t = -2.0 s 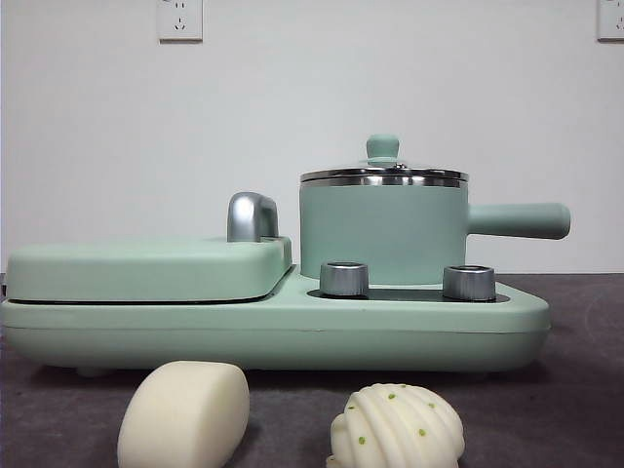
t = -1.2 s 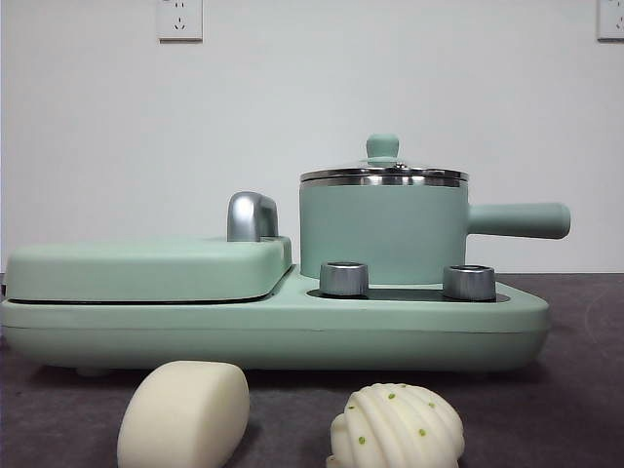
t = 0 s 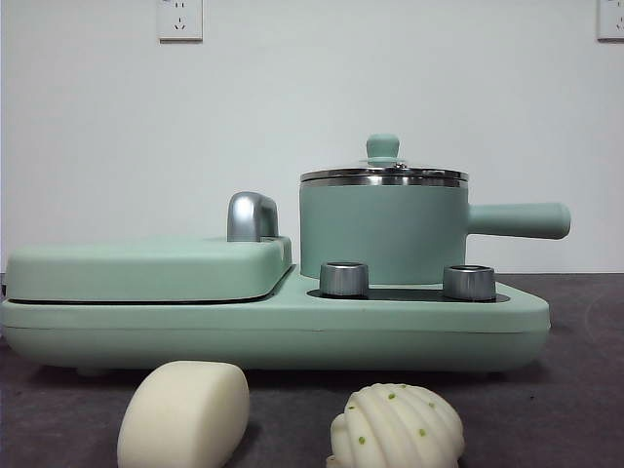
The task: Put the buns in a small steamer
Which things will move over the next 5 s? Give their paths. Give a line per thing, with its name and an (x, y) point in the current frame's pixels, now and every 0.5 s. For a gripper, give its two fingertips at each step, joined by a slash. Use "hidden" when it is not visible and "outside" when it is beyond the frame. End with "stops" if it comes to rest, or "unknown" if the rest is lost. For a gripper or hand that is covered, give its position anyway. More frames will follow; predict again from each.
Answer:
glass lid with green knob: (384, 168) (384, 168) (384, 168) (384, 168) (384, 168) (384, 168) (384, 168) (384, 168) (385, 168) (384, 167) (373, 119)
left gripper: outside (18, 8)/(27, 6) (32, 30)/(59, 13) (79, 21)/(106, 2) (200, 42)/(228, 21) (296, 82)/(328, 64) (351, 108)/(386, 93) (374, 144)/(407, 131) (383, 155)/(404, 149) (383, 156)/(403, 150) (371, 104)/(392, 96)
right gripper: outside outside (562, 18)/(584, 27) (559, 16)/(586, 27) (555, 9)/(584, 21) stops

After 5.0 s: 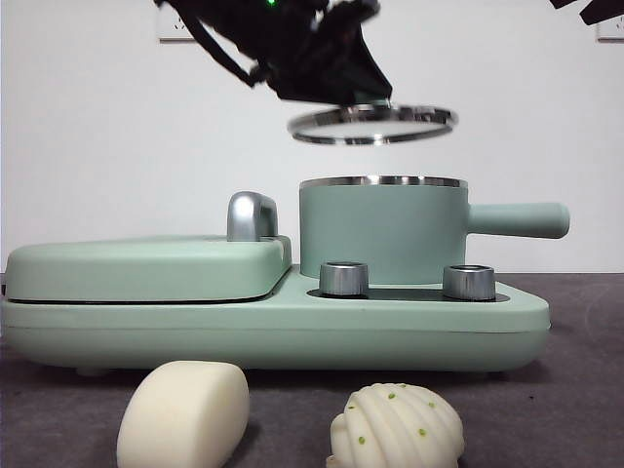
glass lid with green knob: (372, 117) (305, 71) (176, 64) (141, 49) (133, 48) stops
smooth white bun: (183, 418) (183, 418) (183, 418) (183, 418) (183, 418) (183, 418) (183, 418) (179, 375) (244, 218) (370, 66) (396, 75)
left gripper: (371, 101)/(391, 94) (308, 41)/(327, 33) (193, 30)/(212, 25) (158, 13)/(177, 8) (149, 12)/(167, 7) stops
right gripper: (553, 5)/(584, 21) (550, 2)/(579, 19) (502, 1)/(527, 11) (366, 72)/(396, 102) (225, 226)/(281, 228) (157, 366)/(225, 336) (148, 442)/(210, 400) (147, 385)/(212, 359) (214, 197)/(290, 213) (346, 39)/(413, 78) (374, 59)/(429, 79)

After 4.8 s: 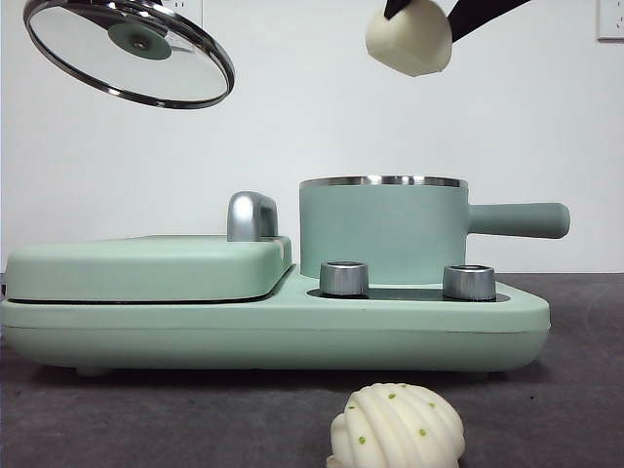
smooth white bun: (409, 36) (379, 123) (360, 178) hidden hidden hidden hidden hidden hidden hidden hidden
twisted bun with green specks: (396, 432) (396, 432) (396, 432) (396, 432) (396, 432) (396, 432) (396, 432) (396, 432) (396, 430) (401, 405) (433, 337)
right gripper: (387, 17)/(445, 44) (359, 111)/(409, 123) (339, 186)/(385, 188) (337, 162)/(383, 170) (330, 63)/(379, 83) (387, 95)/(446, 130) (422, 228)/(465, 229) (389, 367)/(441, 342) (345, 427)/(410, 396) (359, 431)/(419, 389) (394, 378)/(457, 336)

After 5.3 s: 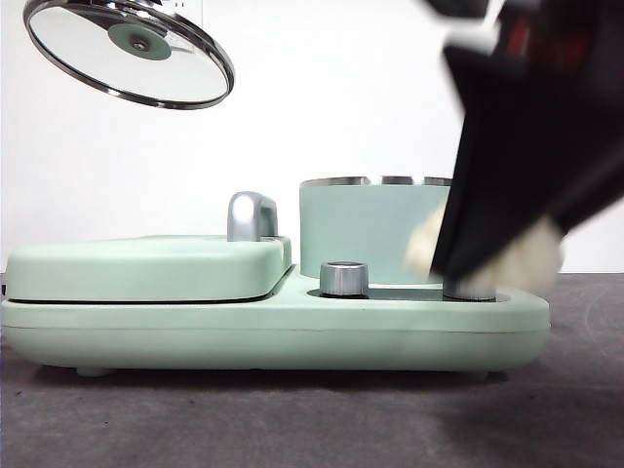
glass lid with green knob: (130, 48) (130, 48) (130, 48) (130, 48) (130, 48) (130, 48) (128, 49) (128, 51) (164, 57) (246, 67) (330, 90)
twisted bun with green specks: (485, 244) (519, 67) (448, 26) (418, 129) hidden hidden hidden hidden hidden hidden hidden
left gripper: (145, 12)/(164, 7) (145, 12)/(164, 7) (145, 12)/(164, 7) (145, 12)/(164, 7) (145, 12)/(164, 7) (145, 12)/(164, 7) (144, 13)/(163, 8) (144, 16)/(163, 11) (178, 23)/(196, 18) (253, 37)/(272, 31) (332, 69)/(351, 61)
right gripper: (441, 277)/(517, 249) (472, 86)/(561, 80) (412, 37)/(475, 39) (388, 143)/(439, 138) (378, 190)/(426, 189) (366, 174)/(419, 180) (358, 84)/(418, 97) (431, 65)/(499, 79) (534, 94)/(606, 95) outside outside

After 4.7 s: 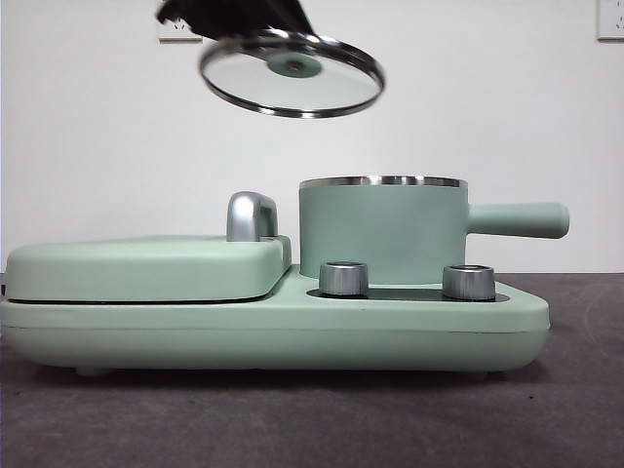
glass lid with green knob: (293, 71) (362, 107) (373, 137) (381, 162) (383, 166) stops
left gripper: (296, 43)/(315, 36) (363, 91)/(382, 83) (373, 126)/(392, 118) (380, 153)/(400, 147) (383, 156)/(402, 150) (384, 157)/(404, 152) (384, 157)/(403, 152) (376, 158)/(401, 152) (362, 157)/(399, 149) (304, 108)/(346, 89) (183, 90)/(228, 65)

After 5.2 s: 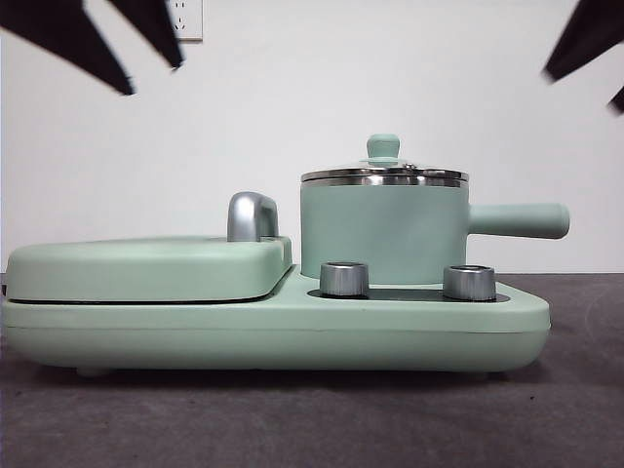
left gripper: (132, 93)/(178, 66) (35, 148)/(87, 119) (38, 140)/(73, 119) (36, 135)/(46, 128) (29, 120)/(40, 112) outside outside outside outside outside outside
right gripper: (548, 77)/(612, 109) (458, 122)/(524, 159) (461, 124)/(509, 155) (468, 126)/(478, 133) (456, 112)/(466, 120) (455, 111)/(465, 120) (455, 111)/(465, 120) (455, 109)/(465, 117) (482, 103)/(491, 112) (580, 124)/(587, 132) outside

